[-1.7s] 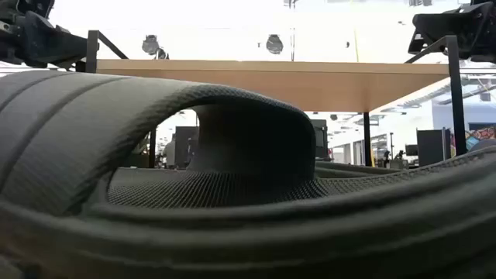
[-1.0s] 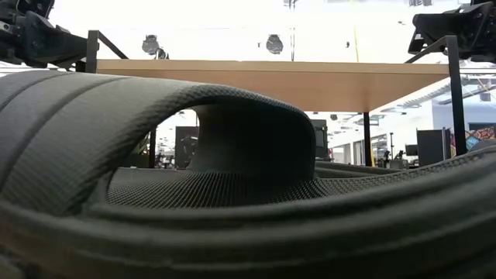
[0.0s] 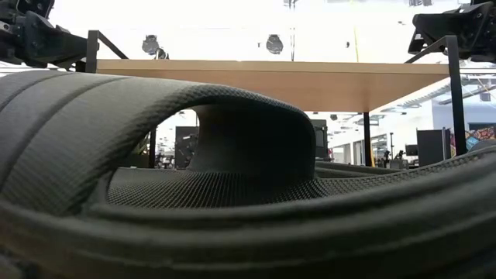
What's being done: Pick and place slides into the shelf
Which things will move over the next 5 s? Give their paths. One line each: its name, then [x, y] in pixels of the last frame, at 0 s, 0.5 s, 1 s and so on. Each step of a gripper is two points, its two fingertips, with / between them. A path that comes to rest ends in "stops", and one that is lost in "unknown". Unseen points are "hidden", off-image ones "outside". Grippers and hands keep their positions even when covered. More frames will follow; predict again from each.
robot's left gripper: [98, 49]/[98, 49] [98, 49]/[98, 49] [98, 49]/[98, 49] [98, 49]/[98, 49] [99, 45]/[98, 45] [100, 34]/[99, 34] [102, 19]/[101, 19] [110, 35]/[109, 35] [111, 38]/[111, 38] [110, 36]/[110, 36] outside
robot's right gripper: [416, 22]/[416, 22] [416, 22]/[416, 22] [416, 22]/[416, 22] [416, 22]/[416, 22] [416, 22]/[416, 22] [416, 22]/[416, 22] [407, 1]/[406, 2] [396, 16]/[392, 23] [396, 18]/[389, 26] [408, 10]/[401, 16] [403, 16]/[403, 17]

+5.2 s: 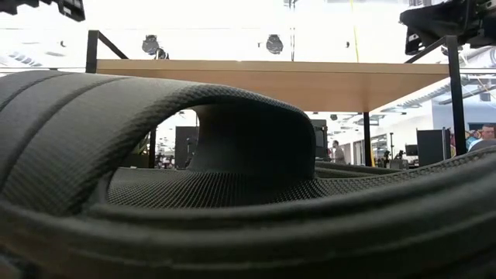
robot's left gripper: outside outside [68, 27]/[53, 10] [18, 88]/outside outside outside outside outside outside outside outside
robot's right gripper: [403, 20]/[402, 20] [409, 15]/[409, 15] [410, 15]/[409, 15] [422, 10]/[422, 10] [422, 13]/[422, 14] [420, 32]/[420, 32] stops

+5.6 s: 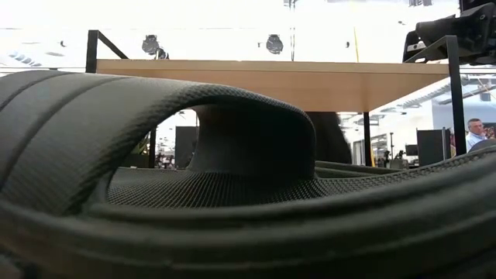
black slide sandal: hidden hidden [197, 1] [197, 9] [198, 22] [186, 29] [188, 37] stops
robot's left gripper: outside outside outside outside outside [183, 8]/[183, 8] [199, 20]/[199, 20] [196, 36]/[196, 35] [200, 54]/[197, 42] [203, 71]/[193, 24] [203, 64]/[188, 12]
robot's right gripper: [418, 30]/[418, 30] [418, 30]/[418, 30] [418, 30]/[418, 30] [418, 30]/[418, 30] [418, 19]/[418, 19] stops

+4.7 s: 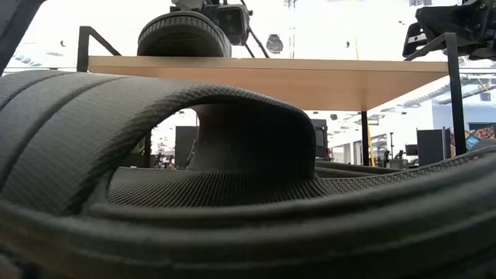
robot's left gripper: [203, 71]/[191, 16] [208, 54]/[191, 4] [205, 2]/outside outside outside outside [144, 13]/[144, 13] [107, 13]/[107, 13] [103, 25]/[102, 25] [101, 23]/[99, 22] [100, 21]/[99, 21]
robot's right gripper: [418, 17]/[418, 17] [418, 15]/[418, 15] [418, 14]/[418, 14] [418, 21]/[417, 21] [418, 17]/[417, 17] [418, 18]/[417, 18] [418, 18]/[417, 18] [440, 7]/[440, 7] outside outside [449, 14]/[439, 23]

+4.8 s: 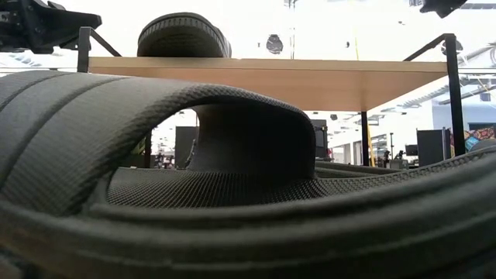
black slide sandal: [484, 153] [484, 153] [484, 153] [484, 153] [484, 153] [484, 153] [483, 145] [474, 105] [465, 64] [434, 38] [388, 20]
robot's right gripper: [424, 15]/[423, 16] [465, 32]/[440, 54] [494, 59]/[466, 89] outside/[493, 126] outside/[494, 134] outside outside outside outside outside outside

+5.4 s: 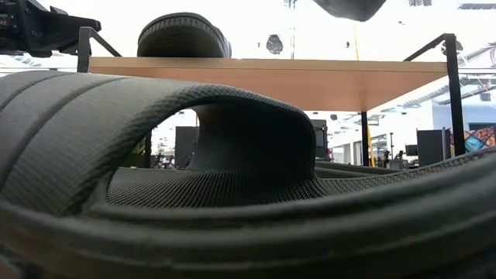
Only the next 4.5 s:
black slide sandal: [350, 6] [340, 16] [330, 26] [320, 36] [320, 35] [319, 34] [319, 36] [317, 41] [316, 45] [315, 47]
robot's left gripper: [101, 28]/[98, 27] [101, 31]/[98, 30] [101, 31]/[98, 31] [101, 33]/[97, 32] [101, 36]/[97, 36] [101, 37]/[97, 36] [101, 38]/[97, 37] [100, 40]/[97, 40] stops
robot's right gripper: outside outside/[341, 0] [335, 8]/[335, 9] [327, 24]/[327, 25] [325, 43]/[325, 44] [319, 51]/[315, 67] [316, 45]/[307, 73] [321, 34]/[311, 58] [344, 17]/[343, 17] [385, 61]/[385, 62]

